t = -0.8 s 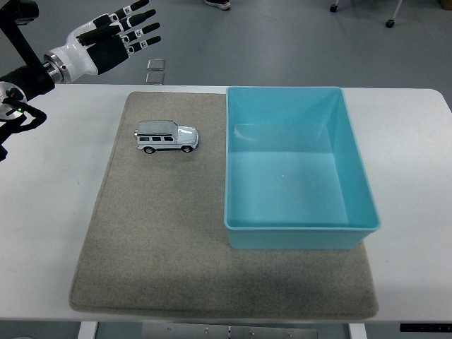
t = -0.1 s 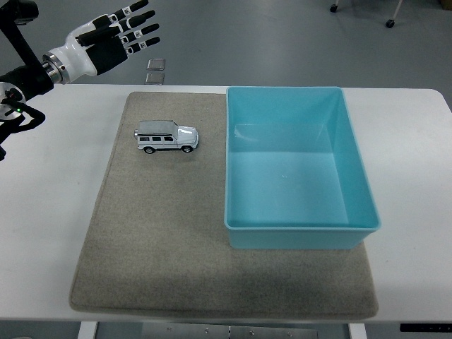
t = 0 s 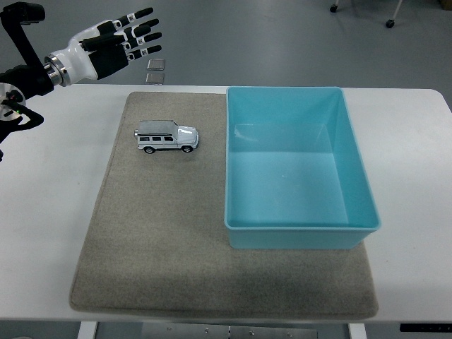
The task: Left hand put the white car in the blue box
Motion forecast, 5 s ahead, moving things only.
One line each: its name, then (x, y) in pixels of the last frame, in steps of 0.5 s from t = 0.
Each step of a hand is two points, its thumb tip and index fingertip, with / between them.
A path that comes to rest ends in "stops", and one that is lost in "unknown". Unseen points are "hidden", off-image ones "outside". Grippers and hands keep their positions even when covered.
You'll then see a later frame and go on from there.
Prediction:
white toy car: (167, 137) (167, 137) (174, 137) (182, 136) (185, 136) (185, 136) (184, 136) (176, 130) (174, 107) (191, 82) (255, 104)
black and white robot hand: (150, 29)/(153, 10) (160, 93)/(168, 49) (163, 113)/(174, 71) (166, 130)/(181, 88) (169, 141)/(190, 92) (178, 154)/(200, 109) (182, 149)/(199, 120) (175, 139)/(189, 117) (171, 116)/(187, 92) (186, 92)/(206, 66) (249, 113)/(273, 89)

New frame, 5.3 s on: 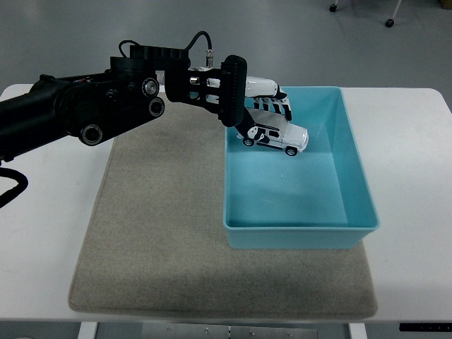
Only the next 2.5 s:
white toy car: (273, 132) (269, 164) stops
black and white robot hand: (268, 141)/(290, 119) (268, 154)/(304, 108) (260, 99)/(276, 37) (207, 42)/(205, 3) (155, 37)/(154, 16) (158, 45)/(151, 35)

